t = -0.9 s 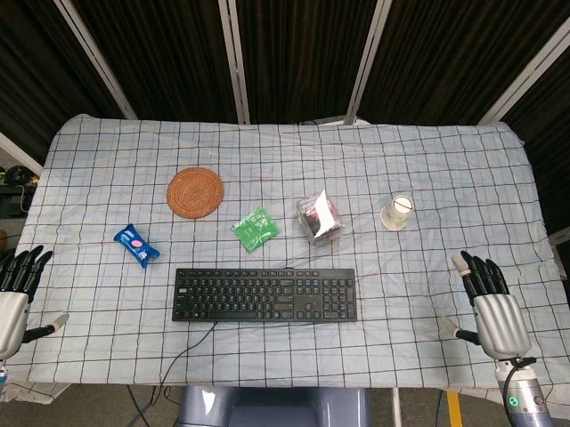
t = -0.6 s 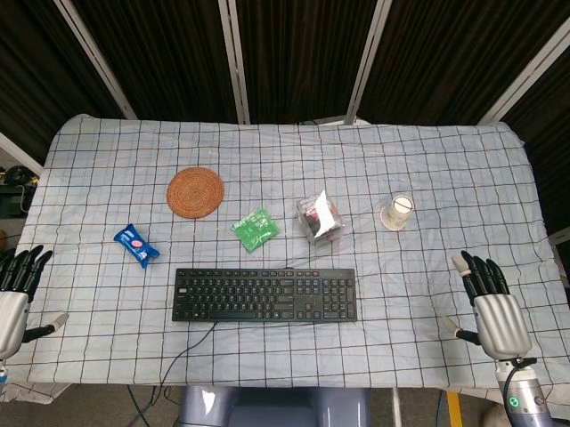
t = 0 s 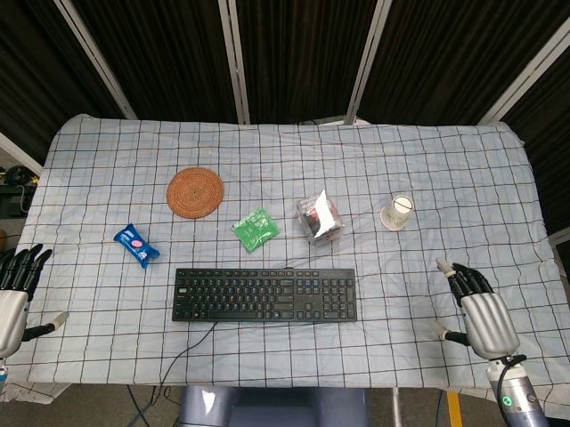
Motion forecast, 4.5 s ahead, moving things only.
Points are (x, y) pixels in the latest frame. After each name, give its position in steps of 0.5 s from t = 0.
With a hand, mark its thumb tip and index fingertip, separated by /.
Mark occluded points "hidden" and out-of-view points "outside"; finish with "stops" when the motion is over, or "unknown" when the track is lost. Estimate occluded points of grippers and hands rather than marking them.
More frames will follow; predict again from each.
right robot hand: (434, 323)/(438, 260) (393, 317)/(380, 279) (361, 332)/(346, 302) (356, 337)/(341, 308) (357, 335)/(343, 306) (354, 336)/(340, 307) (354, 336)/(340, 308) (359, 336)/(347, 303) (389, 328)/(379, 282) (406, 323)/(399, 269)

